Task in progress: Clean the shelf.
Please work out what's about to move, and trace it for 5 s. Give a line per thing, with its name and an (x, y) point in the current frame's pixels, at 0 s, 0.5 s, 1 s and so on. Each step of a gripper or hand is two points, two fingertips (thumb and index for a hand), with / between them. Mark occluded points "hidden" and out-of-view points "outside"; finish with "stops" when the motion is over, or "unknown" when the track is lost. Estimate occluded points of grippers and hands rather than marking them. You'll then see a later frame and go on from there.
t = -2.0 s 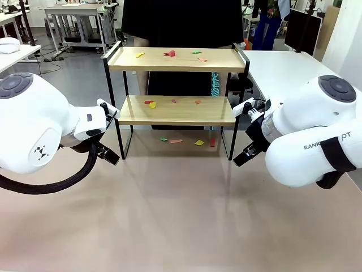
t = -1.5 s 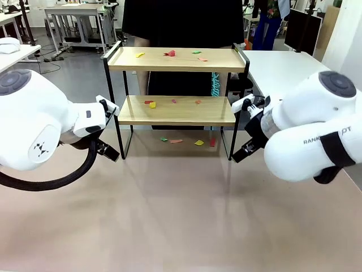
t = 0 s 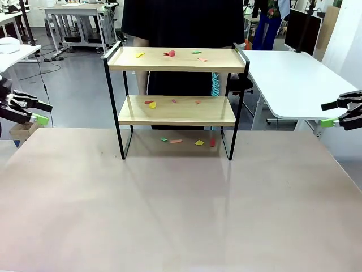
teal microfiber duster: (214, 93) (214, 93) (213, 93) (213, 93) (213, 93) (213, 93) (214, 93) (225, 88) (257, 78) (264, 79) (262, 75)
hand on the right: outside outside outside outside outside outside outside outside (262, 79)/(260, 95) (269, 81)/(266, 100) (266, 77)/(264, 96)
robot's left gripper: (46, 122)/(51, 110) (45, 119)/(50, 106) (46, 118)/(50, 105) (41, 118)/(48, 104) (38, 114)/(44, 101) (31, 105)/(37, 93) stops
robot's right gripper: (321, 110)/(321, 124) (323, 109)/(323, 122) (337, 103)/(336, 115) (347, 101)/(347, 110) (350, 102)/(349, 110) (353, 96)/(353, 105) stops

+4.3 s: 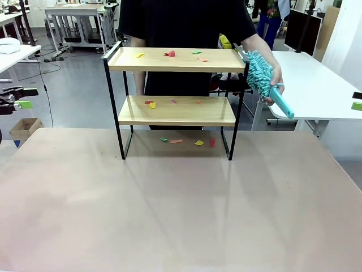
teal microfiber duster: (266, 81) (261, 75) (263, 74) (265, 73) (265, 74) (266, 75) (265, 75) (266, 75) (266, 76) stops
hand on the right: (271, 84)/(269, 103) (265, 77)/(262, 96) (268, 76)/(266, 96) (271, 74)/(269, 94) (270, 75)/(268, 95) (271, 76)/(269, 96) (271, 77)/(268, 97) (271, 77)/(268, 97) (272, 78)/(269, 97) (273, 79)/(270, 99) (274, 79)/(271, 100)
robot's right gripper: (353, 96)/(353, 105) (353, 96)/(353, 105) (353, 96)/(353, 105) (361, 84)/(359, 92) outside/(361, 45) (345, 52)/(325, 55) (331, 66)/(309, 68) (333, 63)/(311, 67) (311, 73)/(287, 77) (298, 88)/(275, 92) (288, 97)/(278, 98)

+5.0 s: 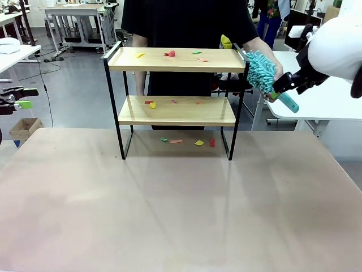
teal microfiber duster: (268, 78) (269, 78) (269, 78) (270, 79) (269, 82) (269, 82) (282, 91) (305, 107) (327, 123) (327, 161) (323, 181)
hand on the right: (274, 79)/(271, 100) (275, 79)/(272, 100) (272, 61)/(275, 78) (267, 30)/(280, 40) (212, 33)/(204, 42) outside outside outside outside outside outside
robot's right gripper: (288, 97)/(278, 98) (285, 101)/(283, 101) (287, 103)/(283, 103) (288, 101)/(284, 101) (287, 102)/(284, 102) (287, 102)/(284, 102) (288, 102)/(285, 102) (332, 96)/(328, 97) outside outside outside

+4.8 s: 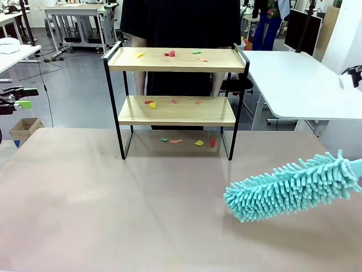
teal microfiber duster: (324, 181) (322, 181) (322, 181) (322, 181) (322, 181) (322, 181) (312, 178) (236, 152) (201, 155) (185, 155) (180, 152)
robot's right gripper: outside outside outside outside outside outside outside (281, 153)/(280, 155) (226, 165)/(223, 167) (223, 168)/(220, 170) (208, 170)/(204, 172)

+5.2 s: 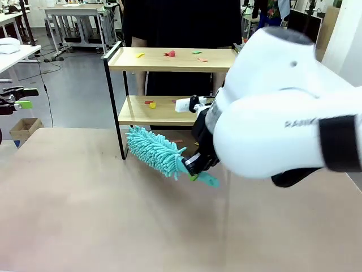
teal microfiber duster: (169, 158) (161, 159) (157, 152) (148, 150) (140, 148) (145, 148) (154, 147) (162, 147) (187, 148) (214, 147) (217, 147)
robot's right gripper: (195, 177)/(191, 178) (180, 181)/(175, 182) (169, 173)/(165, 173) (156, 165)/(152, 165) (145, 170)/(141, 170) (143, 174)/(139, 173) (150, 171)/(147, 171) (165, 170)/(161, 169) (187, 172)/(183, 172) (220, 172)/(217, 171) (227, 170)/(223, 170)

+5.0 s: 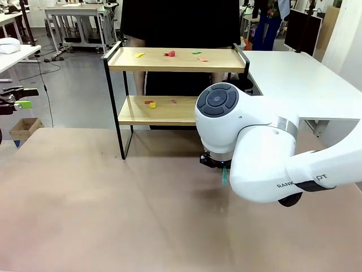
teal microfiber duster: (217, 147) (214, 146) (212, 145) (203, 148) (187, 154) (215, 180) (268, 176) (287, 176) stops
robot's right gripper: (227, 170)/(223, 170) (225, 169)/(221, 169) (224, 165)/(220, 165) (214, 161)/(210, 162) (213, 167)/(210, 168) (254, 187)/(251, 188) (315, 182)/(314, 184) (342, 184)/(341, 187) stops

